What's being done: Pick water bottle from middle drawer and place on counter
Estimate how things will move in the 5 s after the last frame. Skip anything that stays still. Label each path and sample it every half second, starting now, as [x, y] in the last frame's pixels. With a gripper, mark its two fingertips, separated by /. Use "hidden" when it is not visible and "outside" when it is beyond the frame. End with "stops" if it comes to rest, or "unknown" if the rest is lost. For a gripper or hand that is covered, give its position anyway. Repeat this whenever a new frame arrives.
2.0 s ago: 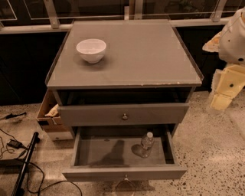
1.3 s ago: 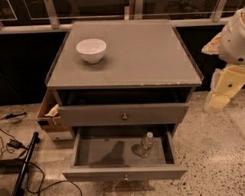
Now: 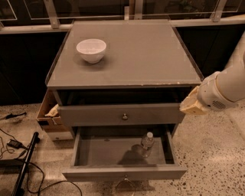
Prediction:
robot gripper with yellow fingers: [180, 110]/[181, 105] [180, 117]/[181, 111] [178, 133]/[180, 128] [173, 141]/[175, 136] [173, 144]/[175, 139] [168, 147]/[169, 144] [162, 150]/[163, 147] [153, 156]/[162, 140] [150, 160]/[161, 136] [146, 160]/[158, 135] [143, 158]/[157, 133]

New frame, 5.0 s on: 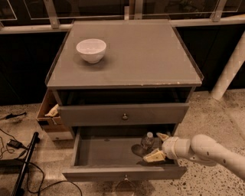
clear plastic water bottle: [147, 145] [147, 145] [147, 145] [146, 145] [146, 145] [146, 144] [148, 142] [149, 124] [151, 111] [152, 103] [155, 82]
robot gripper with yellow fingers: [143, 158]/[157, 133] [141, 155]/[155, 132] [139, 154]/[153, 131] [136, 153]/[148, 133] [137, 149]/[145, 136] [138, 147]/[145, 137] [140, 144]/[147, 133] [140, 126]/[148, 113] [140, 114]/[149, 99] [141, 105]/[150, 90] [143, 85]/[155, 68]

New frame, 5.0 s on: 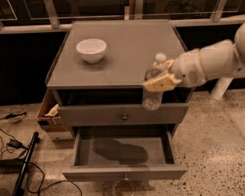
clear plastic water bottle: [155, 82] [158, 74] [157, 72] [154, 62] [150, 54] [147, 50] [146, 49] [147, 49] [147, 50] [146, 50] [144, 51]
robot gripper with yellow fingers: [143, 85]/[155, 68] [146, 76]/[159, 59] [145, 73]/[157, 57] [141, 64]/[153, 49] [138, 54]/[150, 41] [136, 51]/[147, 38] [135, 48]/[146, 37] [136, 48]/[147, 37] [136, 48]/[146, 38] [136, 48]/[146, 38] [134, 49]/[144, 39]

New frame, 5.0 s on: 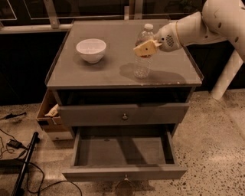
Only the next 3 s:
clear plastic water bottle: [144, 51] [141, 50] [140, 49] [140, 51] [140, 52] stops
robot gripper with yellow fingers: [134, 49]/[144, 39] [130, 49]/[140, 38] [129, 49]/[139, 38] [129, 50]/[140, 39] [129, 51]/[140, 40] [128, 52]/[140, 39] [127, 54]/[141, 39]

